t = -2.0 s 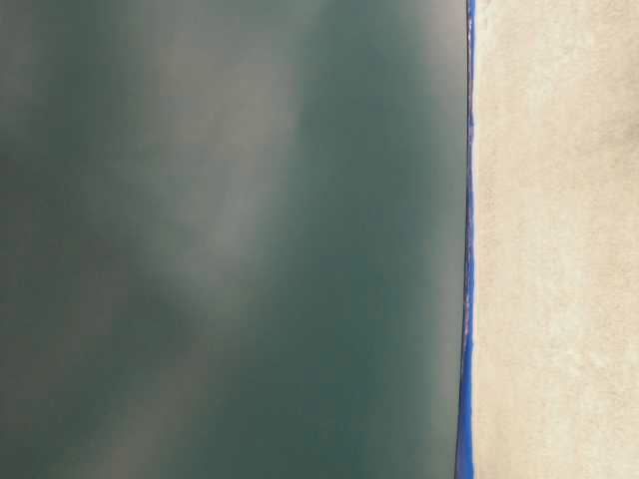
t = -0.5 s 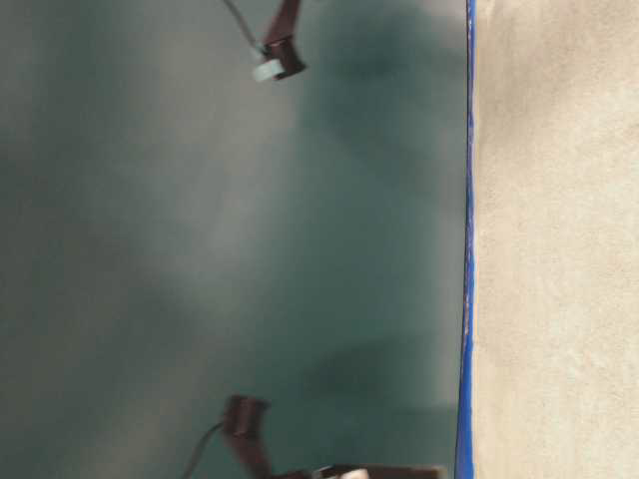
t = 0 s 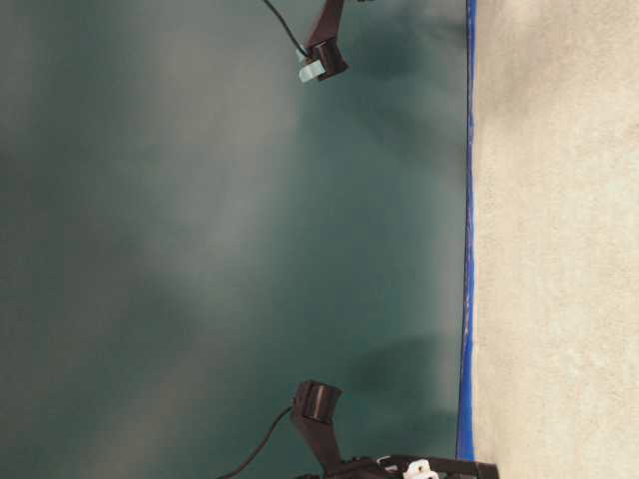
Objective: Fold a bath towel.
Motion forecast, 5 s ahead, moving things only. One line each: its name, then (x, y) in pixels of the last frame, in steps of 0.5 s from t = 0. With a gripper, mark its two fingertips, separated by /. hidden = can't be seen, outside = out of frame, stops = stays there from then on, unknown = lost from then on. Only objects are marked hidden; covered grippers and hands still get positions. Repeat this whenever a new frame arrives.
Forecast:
pale bath towel: (557, 239) (557, 239) (548, 243) (550, 242) (591, 229) (625, 202) (627, 190) stops
left gripper: (494, 468)/(497, 476) (487, 466)/(489, 473) (438, 465)/(440, 472) (430, 473)/(432, 477) outside outside outside outside outside outside outside

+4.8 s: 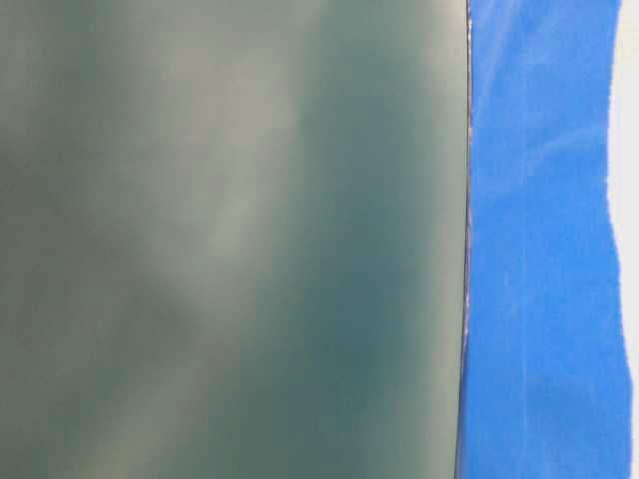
pale bath towel: (627, 190) (626, 201) (619, 231) (551, 254) (449, 243) (410, 256) (371, 269) (367, 268) (401, 256) (482, 241) (555, 225)

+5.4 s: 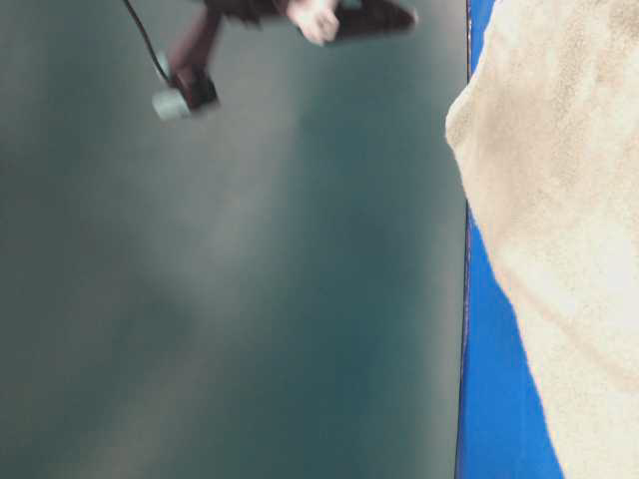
pale bath towel: (564, 210) (564, 210) (564, 210) (564, 210) (559, 204) (562, 224) (570, 260) (577, 289) (572, 285) stops
right gripper: (415, 18)/(407, 15) outside outside outside outside outside outside outside (531, 256)/(525, 247) (511, 224)/(508, 215) (501, 168)/(499, 159)

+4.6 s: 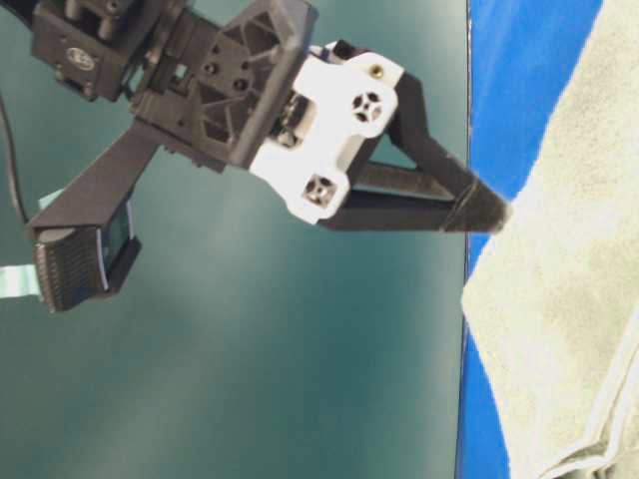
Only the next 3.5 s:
pale bath towel: (571, 284) (571, 284) (571, 284) (571, 284) (557, 300) (536, 301) (540, 264) (544, 264)
left gripper: outside outside outside outside outside (427, 227)/(444, 255) (432, 134)/(463, 156) (350, 163)/(396, 186)
right gripper: (507, 218)/(504, 209) (500, 158)/(498, 149) (494, 100)/(491, 92) outside outside outside outside outside

